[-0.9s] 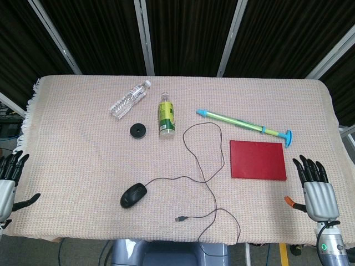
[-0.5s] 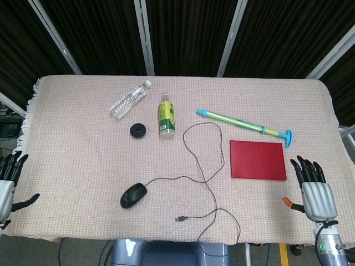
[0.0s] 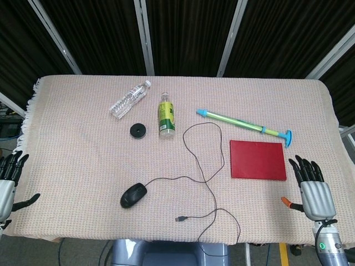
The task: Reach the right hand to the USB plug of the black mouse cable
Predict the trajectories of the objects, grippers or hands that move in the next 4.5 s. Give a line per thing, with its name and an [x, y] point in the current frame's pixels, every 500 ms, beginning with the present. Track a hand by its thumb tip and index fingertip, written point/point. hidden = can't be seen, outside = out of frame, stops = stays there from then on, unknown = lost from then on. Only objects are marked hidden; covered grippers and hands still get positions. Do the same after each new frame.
USB plug of black mouse cable: [181, 219] [181, 219] [181, 219] [181, 219] [181, 219] [181, 219] [181, 219] [181, 218] [183, 202] [194, 175]
left robot hand: [40, 194]/[28, 155] [39, 193]/[27, 154] [35, 194]/[21, 155] stops
right robot hand: [282, 198]/[289, 159] [248, 201]/[242, 172] [214, 226]/[202, 207] [200, 228]/[191, 212] [192, 226]/[187, 212] [187, 224]/[184, 213] [185, 222]/[184, 215] [185, 221]/[186, 217] [187, 205]/[188, 200] [197, 180]/[200, 175]

